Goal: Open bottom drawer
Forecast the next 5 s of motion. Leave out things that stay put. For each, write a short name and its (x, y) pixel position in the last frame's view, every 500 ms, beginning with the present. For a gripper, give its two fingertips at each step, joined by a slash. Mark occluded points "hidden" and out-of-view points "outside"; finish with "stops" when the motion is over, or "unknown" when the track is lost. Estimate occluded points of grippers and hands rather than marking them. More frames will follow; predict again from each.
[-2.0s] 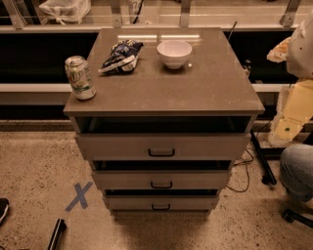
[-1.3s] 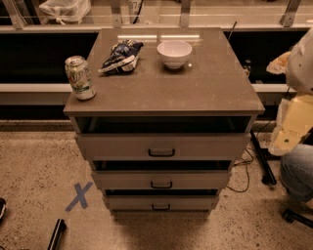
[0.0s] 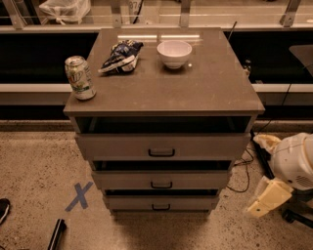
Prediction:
robot gripper: (254, 139)/(248, 214) (228, 160)/(226, 226) (214, 176)/(217, 239) (209, 178)/(213, 239) (208, 182)/(210, 240) (207, 187)/(208, 242) (207, 191)/(205, 243) (201, 191)/(198, 243) (189, 191)/(187, 241) (190, 193)/(189, 242) (190, 194)/(190, 243)

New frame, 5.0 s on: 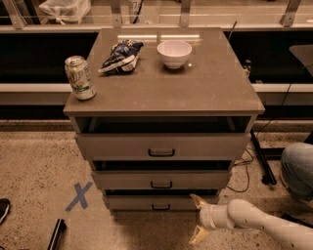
gray drawer with black handle: (161, 201) (161, 201) (161, 201) (161, 201) (161, 201) (161, 201) (161, 201) (161, 207) (160, 214) (160, 218) (160, 219)
robot gripper: (190, 194)/(190, 243) (189, 197)/(190, 245) (187, 198)/(189, 244) (185, 194)/(188, 237) (184, 192)/(186, 232) (183, 193)/(185, 226) (183, 193)/(183, 221) (185, 206)/(187, 229) (187, 219)/(190, 238) (189, 226)/(193, 245) (189, 221)/(196, 247)

